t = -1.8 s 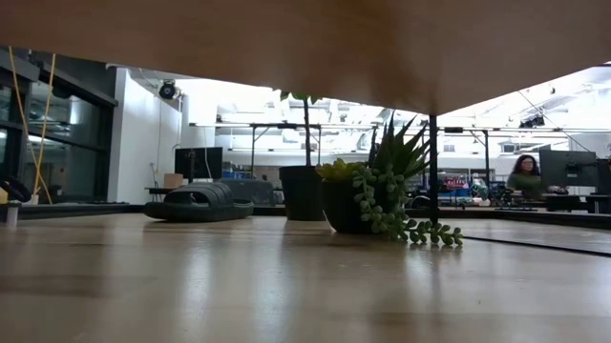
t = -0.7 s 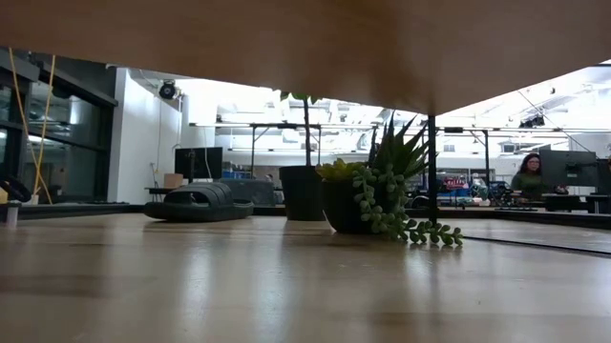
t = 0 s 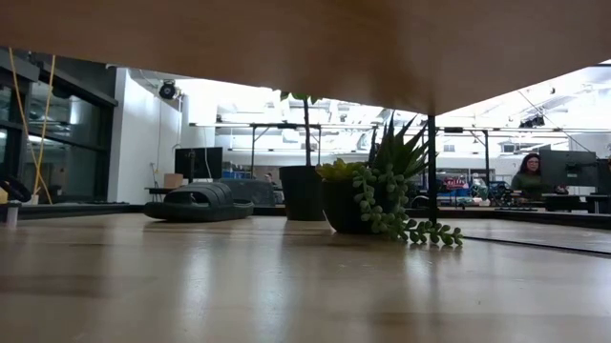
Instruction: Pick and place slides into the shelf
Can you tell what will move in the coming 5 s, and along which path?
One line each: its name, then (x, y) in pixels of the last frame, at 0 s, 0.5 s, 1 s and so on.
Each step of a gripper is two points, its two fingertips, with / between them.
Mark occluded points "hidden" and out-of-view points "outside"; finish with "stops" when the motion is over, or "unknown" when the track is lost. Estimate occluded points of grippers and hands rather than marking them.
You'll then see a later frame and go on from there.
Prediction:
left gripper: outside outside outside outside outside (193, 119)/(190, 116) (196, 154)/(195, 150) (200, 178)/(211, 175) (200, 185)/(215, 182) (195, 189)/(216, 186) (189, 195)/(209, 192)

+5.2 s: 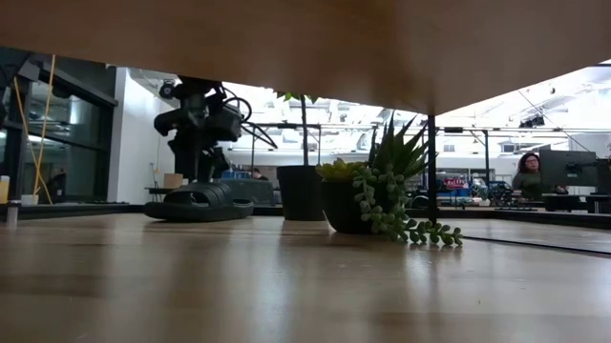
black slide sandal: (199, 203) (195, 201) (190, 199) (170, 179) (158, 135) (146, 90) hidden hidden hidden hidden hidden
left gripper: (187, 197)/(204, 194) (188, 196)/(201, 194) (188, 194)/(197, 192) (169, 170)/(178, 168) (155, 122)/(163, 121) (144, 74)/(153, 73) outside outside outside outside outside

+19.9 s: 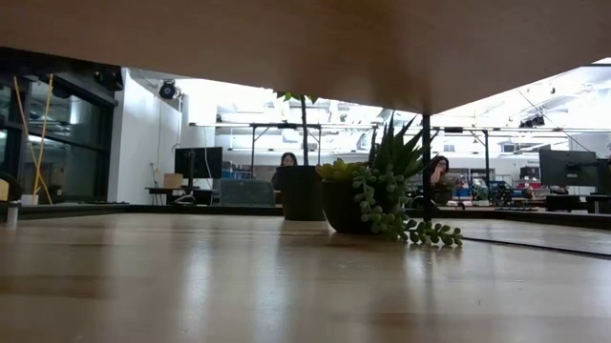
left gripper: (153, 52)/(150, 50) (159, 74)/(156, 70) (161, 82)/(158, 78) stops
right gripper: outside outside outside (504, 82)/(508, 80) (496, 87)/(500, 85) (488, 93)/(492, 91) stops

